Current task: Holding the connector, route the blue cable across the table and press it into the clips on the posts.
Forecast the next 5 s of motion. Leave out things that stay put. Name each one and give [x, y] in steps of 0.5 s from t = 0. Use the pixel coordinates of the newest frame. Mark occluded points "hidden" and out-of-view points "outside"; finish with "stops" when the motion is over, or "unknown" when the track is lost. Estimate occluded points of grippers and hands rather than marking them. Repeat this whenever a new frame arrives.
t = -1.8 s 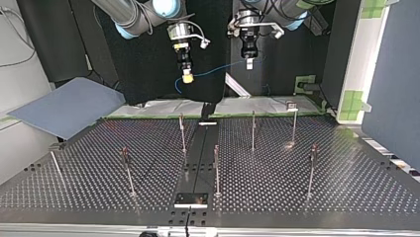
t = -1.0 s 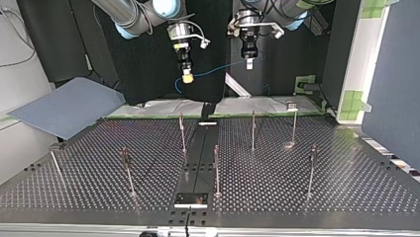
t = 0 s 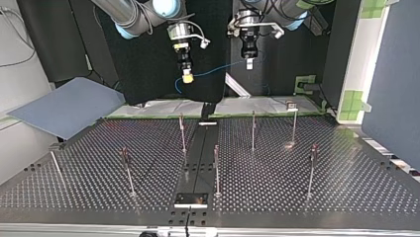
blue cable: [224, 66] [225, 66] [225, 65] [225, 63] [228, 64] [232, 66] [242, 79] [255, 91] [265, 97] [269, 102] [273, 109]
robot's left gripper: [248, 67] [248, 67] [249, 65] [249, 65] [249, 65] [257, 71] [273, 85] [294, 102] [309, 105] [308, 111] [308, 108]
robot's right gripper: [189, 78] [189, 78] [189, 78] [190, 75] [187, 70] [191, 73] [199, 87] [210, 96] [220, 101] [226, 110] [230, 118]

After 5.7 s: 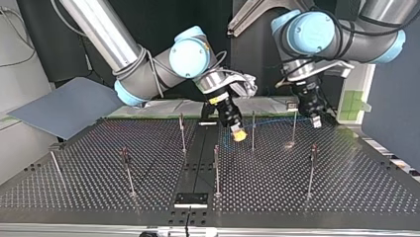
blue cable: [279, 119] [285, 131] [292, 140] [297, 145] [299, 146] [298, 153] [297, 154] [296, 153] [296, 151] stops
robot's left gripper: [316, 125] [326, 139] [326, 147] [332, 153] [349, 166] [343, 179] [341, 178] [339, 164] [329, 142] [322, 126] [320, 140]
robot's right gripper: [239, 131] [247, 142] [254, 156] [258, 157] [254, 157] [250, 160] [248, 162] [246, 161] [246, 160] [242, 162] [240, 162]

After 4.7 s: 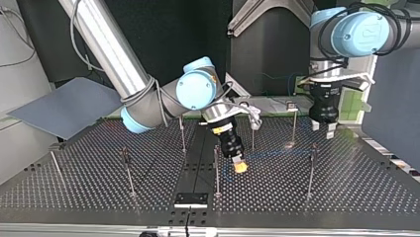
blue cable: [293, 150] [293, 150] [293, 150] [293, 150] [293, 149] [293, 149] [291, 145] [289, 137] [284, 126] [279, 111] [276, 110]
robot's left gripper: [322, 132] [310, 140] [292, 146] [291, 161] [287, 162] [291, 161] [289, 157] [290, 145] [276, 123] [266, 102] [260, 96]
robot's right gripper: [241, 162] [239, 162] [238, 163] [240, 162] [239, 162] [239, 162] [241, 157] [237, 143] [228, 133] [225, 123] [224, 118]

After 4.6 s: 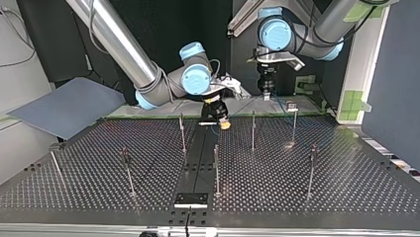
blue cable: [278, 110] [276, 110] [277, 114] [277, 118] [275, 120] [274, 121] [274, 126] [273, 123] [272, 125] [271, 128] [271, 129]
robot's left gripper: [265, 98] [258, 100] [265, 112] [267, 122] [270, 131] [268, 130] [273, 140] [278, 128] [271, 119] [263, 103] [239, 103]
robot's right gripper: [225, 120] [224, 119] [220, 120] [217, 123] [212, 128] [210, 129] [206, 131] stops

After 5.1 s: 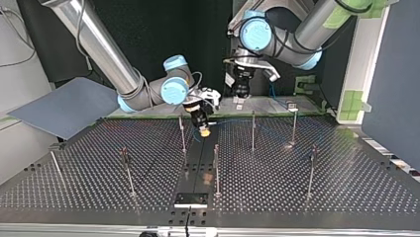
blue cable: [270, 129] [270, 129] [270, 129] [270, 129] [270, 129] [270, 129] [269, 129] [268, 129] [267, 129] [263, 129] [258, 132]
robot's left gripper: [236, 104] [232, 113] [231, 122] [230, 128] [230, 129] [232, 127] [231, 125] [238, 124] [237, 131] [239, 135] [240, 140]
robot's right gripper: [206, 129] [205, 130] [206, 130] [205, 130] [207, 129] [206, 130] [206, 130] [202, 134] [198, 130] [191, 135] [182, 140]

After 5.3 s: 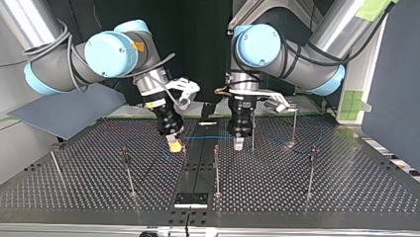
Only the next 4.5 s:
blue cable: [256, 135] [253, 136] [253, 141] [251, 145] [250, 148] [249, 149] [248, 148] [247, 144] [246, 141] [245, 141]
robot's left gripper: [236, 147] [231, 149] [233, 161] [235, 165] [240, 177] [242, 177] [241, 168] [235, 151] [234, 133] [217, 131]
robot's right gripper: [179, 141] [174, 143] [176, 143] [170, 150] [162, 155] [160, 162] [161, 161] [160, 161] [157, 163] [155, 163]

